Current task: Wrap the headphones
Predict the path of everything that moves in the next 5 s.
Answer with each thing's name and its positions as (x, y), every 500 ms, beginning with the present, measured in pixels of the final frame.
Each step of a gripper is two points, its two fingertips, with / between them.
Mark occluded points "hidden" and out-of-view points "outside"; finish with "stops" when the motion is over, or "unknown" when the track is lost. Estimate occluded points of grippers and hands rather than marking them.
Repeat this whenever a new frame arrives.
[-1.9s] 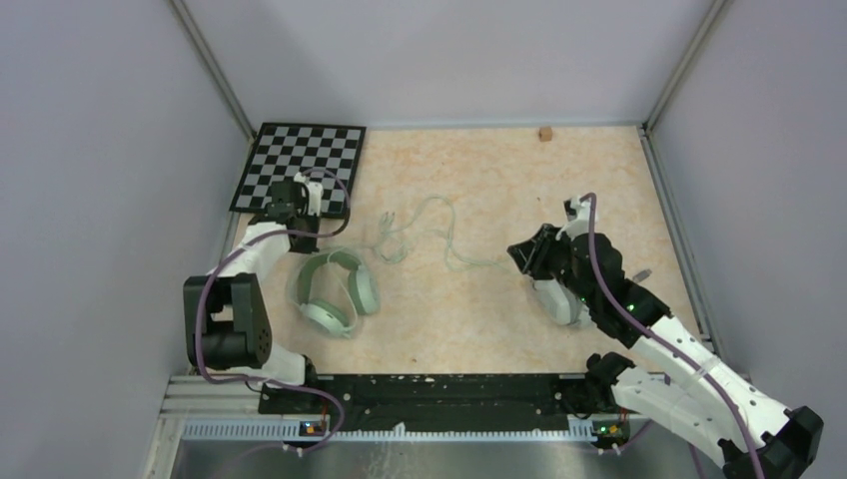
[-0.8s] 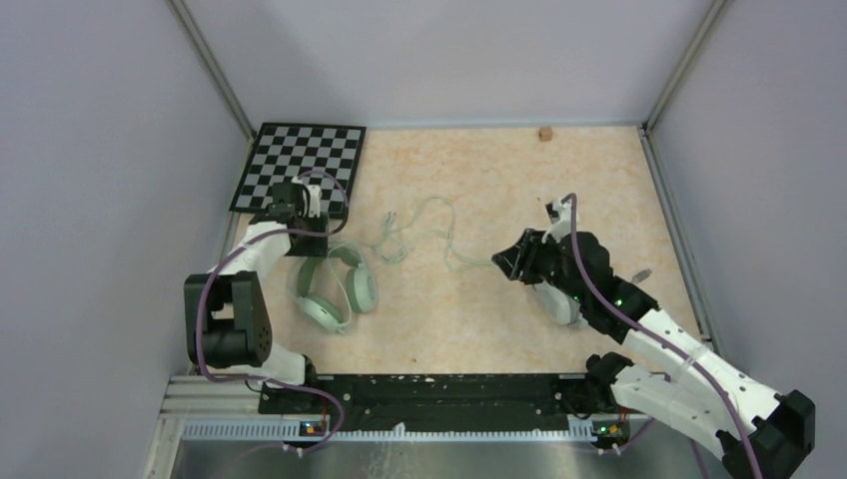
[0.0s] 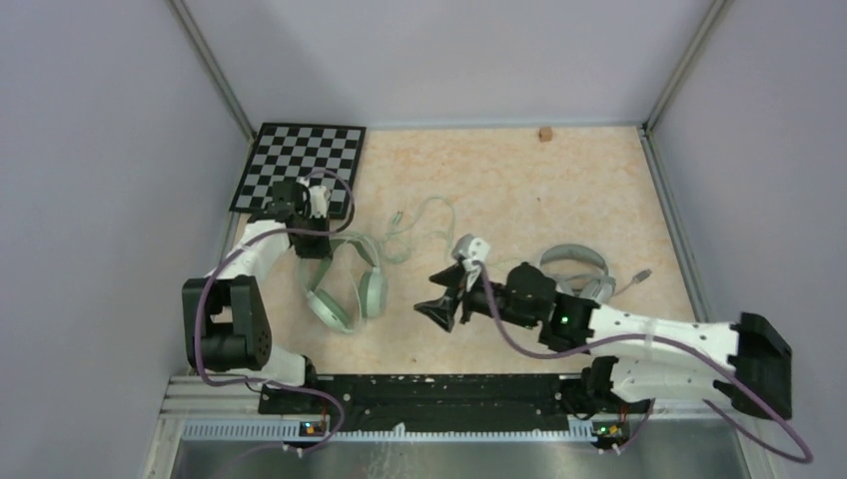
mint green wired headphones: (344, 283) (351, 283) (351, 283) (362, 275) (375, 267) (394, 258) (413, 249) (415, 251) (416, 255) (416, 260) (412, 265)
robot's left gripper: (332, 257)/(332, 257) (343, 262)/(343, 262) (343, 261)/(343, 261) (333, 245)/(353, 243) (304, 183)/(340, 187) (335, 191)/(366, 219) (344, 192)/(372, 229) (353, 187)/(379, 226) (378, 191)/(395, 218) (374, 198)/(387, 215) (377, 209)/(378, 211)
robot's right gripper: (415, 303)/(429, 278) (331, 325)/(344, 297) (327, 325)/(340, 302) (344, 326)/(350, 315) (374, 278)/(382, 271) (422, 228)/(422, 229) (434, 236)/(429, 238) (434, 241)/(430, 244) (435, 243)/(430, 247) stops

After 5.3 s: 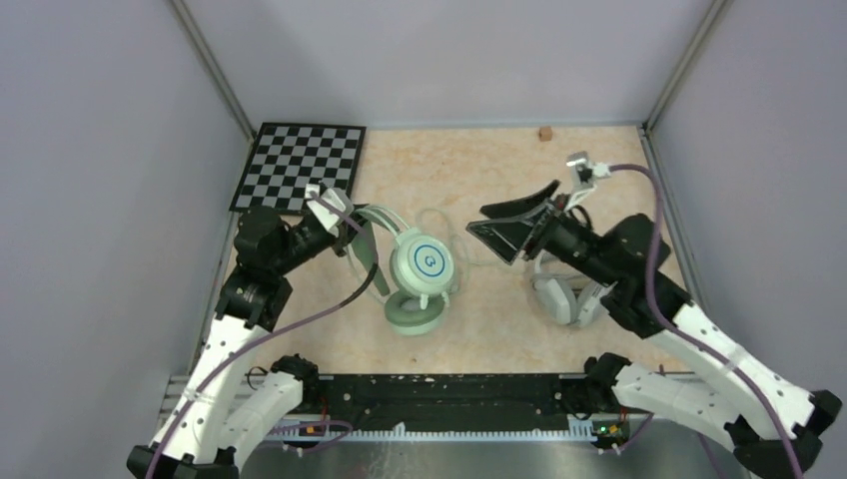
mint green wired headphones: (408, 269) (404, 253) (404, 255) (405, 262) (409, 261) (411, 255) (408, 254) (402, 252) (398, 242) (398, 218) (403, 218)
robot's left gripper: (373, 208)/(374, 210) (365, 212)/(366, 213) (369, 223)/(370, 224) (372, 234)/(372, 235) (363, 216)/(386, 238) (364, 216)/(385, 236) (369, 220)/(374, 223) (365, 221)/(365, 222) (364, 212)/(364, 212) (338, 168)/(338, 168) (347, 170)/(347, 170)
robot's right gripper: (468, 223)/(480, 208) (418, 279)/(441, 238) (416, 260)/(440, 225) (432, 250)/(440, 237) (443, 242)/(454, 231) (453, 236)/(465, 226) (449, 238)/(461, 229) (439, 237)/(451, 228) (437, 256)/(462, 230) (451, 287)/(472, 253) (441, 297)/(461, 261)

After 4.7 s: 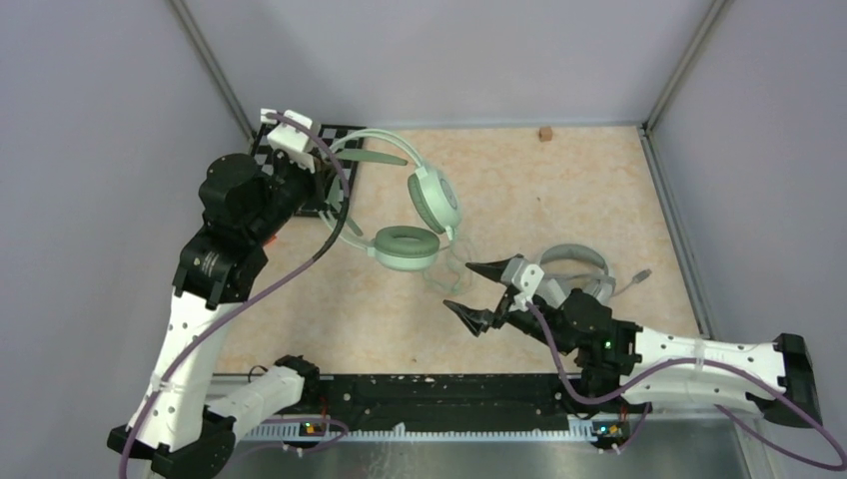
mint green wired headphones: (398, 204) (408, 231) (414, 254) (409, 312) (402, 289) (392, 279) (392, 285) (393, 273) (396, 263) (397, 241) (399, 220)
robot's left gripper: (341, 162)/(341, 162) (353, 177)/(353, 177) (374, 192)/(374, 192) (399, 242)/(399, 242) (381, 231)/(381, 231) (360, 220)/(360, 220) (369, 225)/(369, 225) (368, 222)/(368, 222) (362, 215)/(362, 215) (346, 208)/(346, 208) (349, 199)/(349, 199)
robot's right gripper: (445, 297)/(465, 264) (430, 298)/(450, 260) (439, 268)/(442, 264) (439, 245)/(440, 242) (443, 227)/(444, 226) (433, 245)/(434, 244) (429, 242)/(431, 240) (433, 246)/(434, 245) (417, 250)/(418, 249) (392, 255)/(393, 254) (392, 261)/(393, 260)

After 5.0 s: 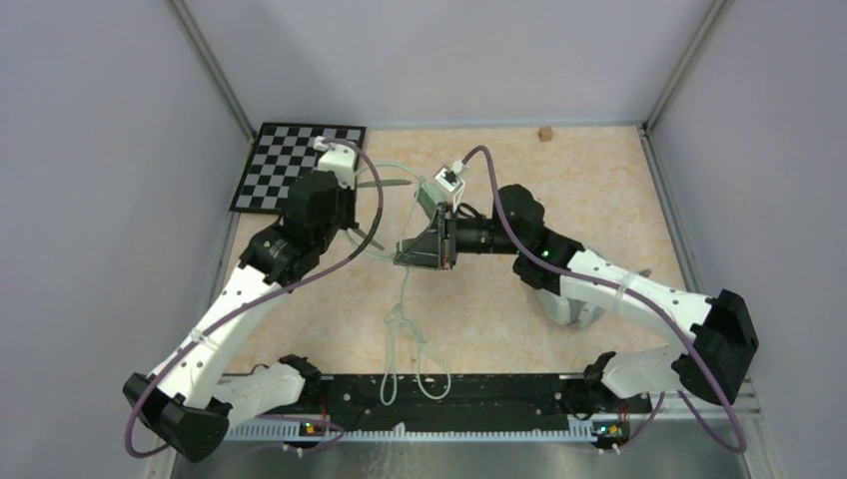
mint green wired headphones: (400, 218) (421, 189) (425, 184) (429, 178) (434, 188) (433, 197) (430, 192) (428, 183) (425, 175) stops
robot's left gripper: (350, 197)/(350, 197) (367, 178)/(367, 178) (372, 174)/(372, 174) (374, 165)/(374, 165) (375, 163)/(375, 163) (380, 179)/(380, 179) (379, 181)/(379, 181) (370, 176)/(370, 176) (369, 171)/(369, 171) stops
robot's right gripper: (393, 260)/(394, 259) (394, 262)/(396, 259) (399, 281)/(406, 268) (397, 290)/(406, 274) (409, 274)/(410, 273) (449, 242)/(450, 242) (452, 246)/(453, 246) (463, 251)/(463, 250) (462, 258)/(463, 257) stops

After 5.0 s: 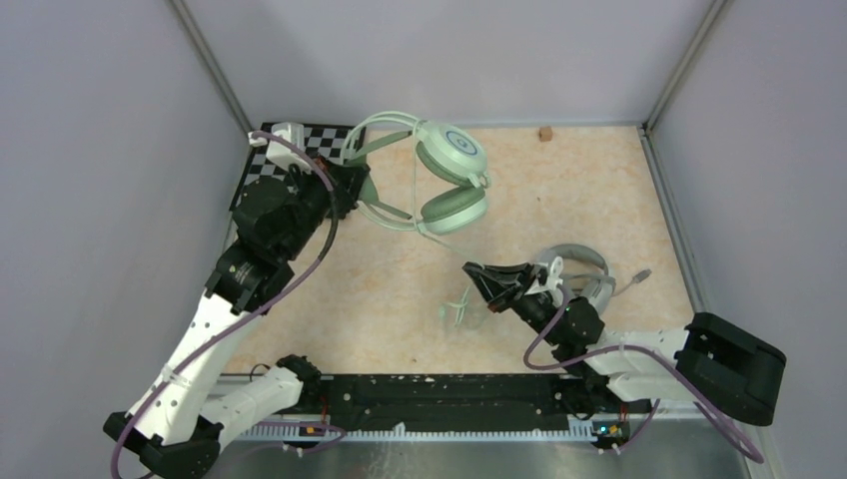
mint green wired headphones: (423, 172) (434, 220) (443, 263) (438, 265) (433, 266) (430, 265) (456, 213) (467, 178) (466, 156) (470, 148) (467, 135)
robot's left gripper: (366, 166)/(366, 166) (404, 204)/(404, 204) (412, 210)/(412, 210) (412, 208)/(412, 208) (418, 210)/(418, 210) (411, 202)/(411, 202) (404, 186)/(404, 186) (415, 159)/(415, 159) (410, 139)/(410, 139) (416, 133)/(416, 133) (406, 117)/(406, 117)
robot's right gripper: (466, 263)/(466, 262) (458, 245)/(458, 244) (464, 242)/(465, 242) (463, 249)/(463, 249) (464, 263)/(465, 263) (463, 265)/(464, 264) (454, 253)/(458, 247) (444, 265)/(450, 255) (455, 267)/(465, 249) (456, 289)/(464, 275) (459, 303)/(471, 287)

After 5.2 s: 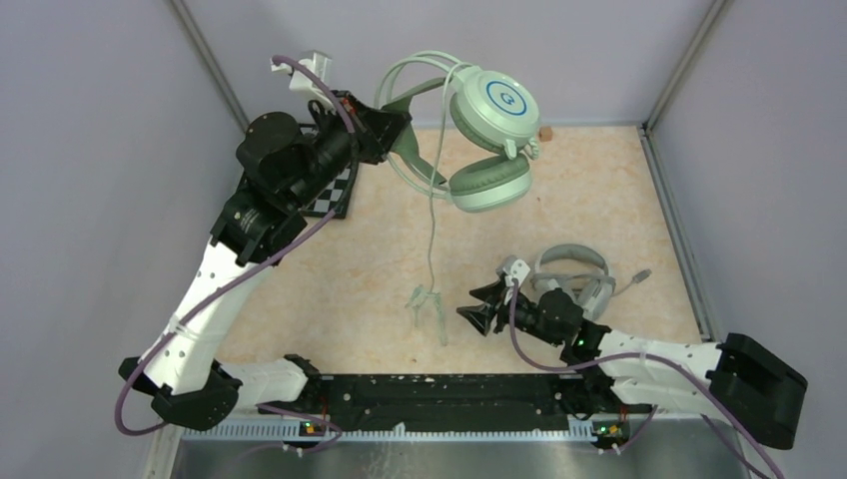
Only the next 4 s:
mint green wired headphones: (466, 131) (466, 128) (466, 128) (463, 123) (433, 87) (374, 39) (340, 50) (334, 88) (389, 138)
robot's left gripper: (408, 113)/(408, 113) (407, 112)/(407, 112) (407, 111)/(407, 111) (406, 108)/(406, 108) (352, 59)/(352, 59) (292, 39)/(292, 39) (242, 48)/(242, 48) (248, 72)/(248, 72) (325, 128)/(325, 128)
robot's right gripper: (457, 308)/(468, 293) (439, 325)/(448, 309) (436, 310)/(448, 296) (427, 299)/(439, 286) (470, 278)/(471, 277) (530, 236)/(531, 236) (561, 193)/(562, 194) (539, 172)/(542, 173) (526, 164)/(547, 164)

